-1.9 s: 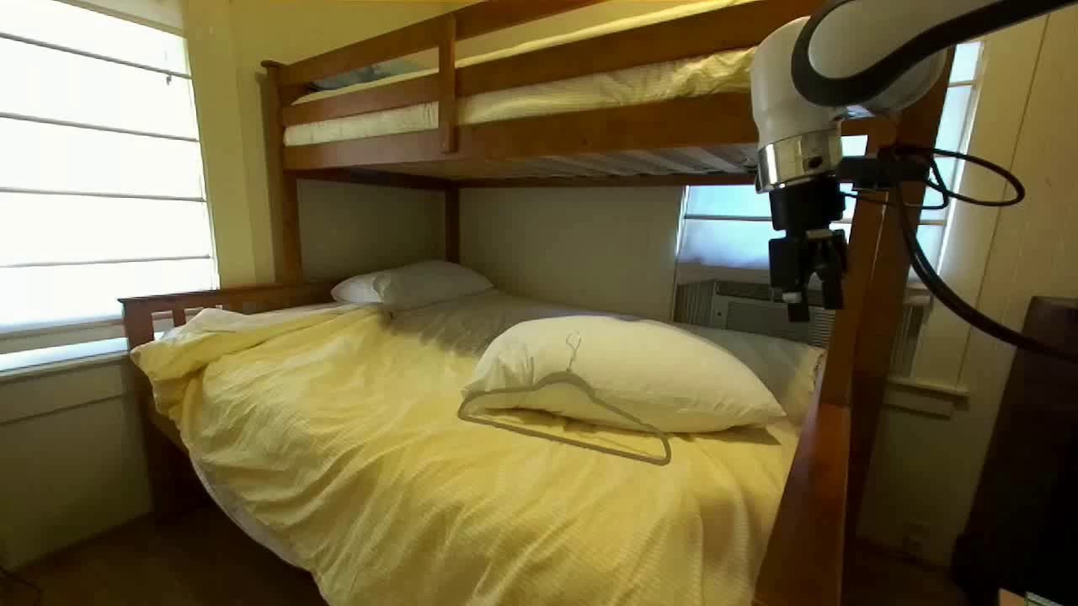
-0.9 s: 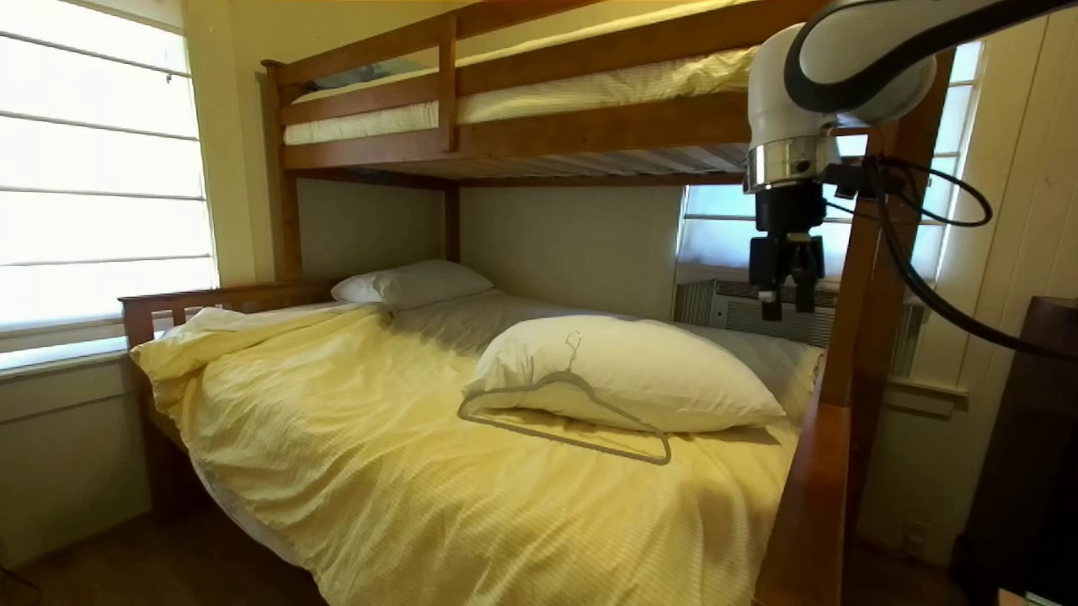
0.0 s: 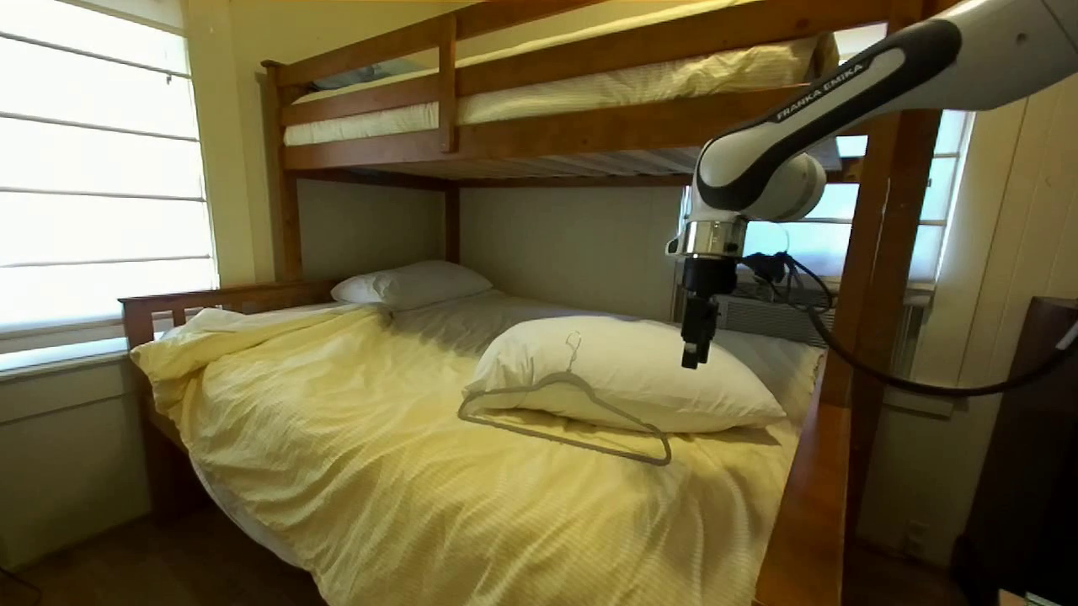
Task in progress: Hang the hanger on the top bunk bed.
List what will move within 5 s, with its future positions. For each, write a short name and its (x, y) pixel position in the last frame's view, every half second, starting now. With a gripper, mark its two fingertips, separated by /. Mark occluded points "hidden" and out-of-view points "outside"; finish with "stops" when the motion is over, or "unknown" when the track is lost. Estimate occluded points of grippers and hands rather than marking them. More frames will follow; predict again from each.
gray clothes hanger: (566, 411) (566, 411) (566, 411) (566, 411) (566, 411) (565, 408) (565, 404) (567, 397) (603, 335) (650, 254) (670, 210)
gripper: (702, 361)/(692, 367) (695, 362)/(684, 368) (665, 379)/(649, 385) (646, 398)/(630, 404) (626, 410)/(611, 417) (618, 416)/(608, 420) (613, 417)/(608, 419) (613, 405)/(612, 406) (649, 336)/(648, 336) (696, 248)/(695, 249) (710, 210)/(708, 211)

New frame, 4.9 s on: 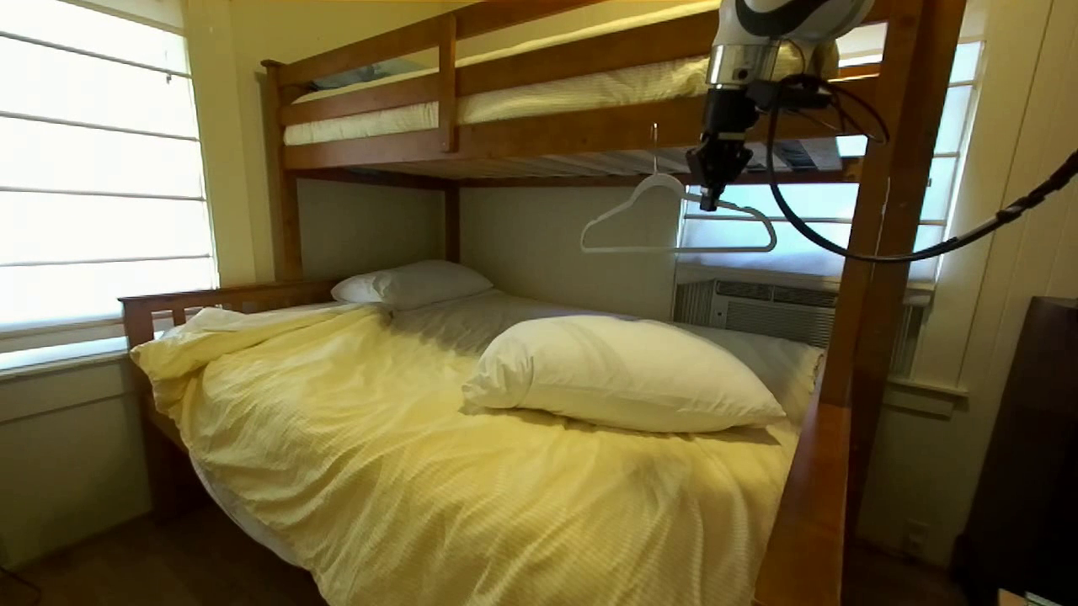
gray clothes hanger: (670, 210) (670, 205) (673, 190) (675, 176) (675, 163) (674, 148) (677, 146) (676, 152) (677, 162) (680, 167) (682, 170)
gripper: (710, 210)/(709, 210) (710, 210)/(708, 211) (715, 190)/(714, 189) (716, 171)/(714, 170) (710, 162)/(709, 161) (710, 143)/(709, 142) (713, 141)/(711, 140) (708, 150)/(706, 149) (705, 159)/(704, 159) (707, 163)/(699, 160) (726, 133)/(698, 125)

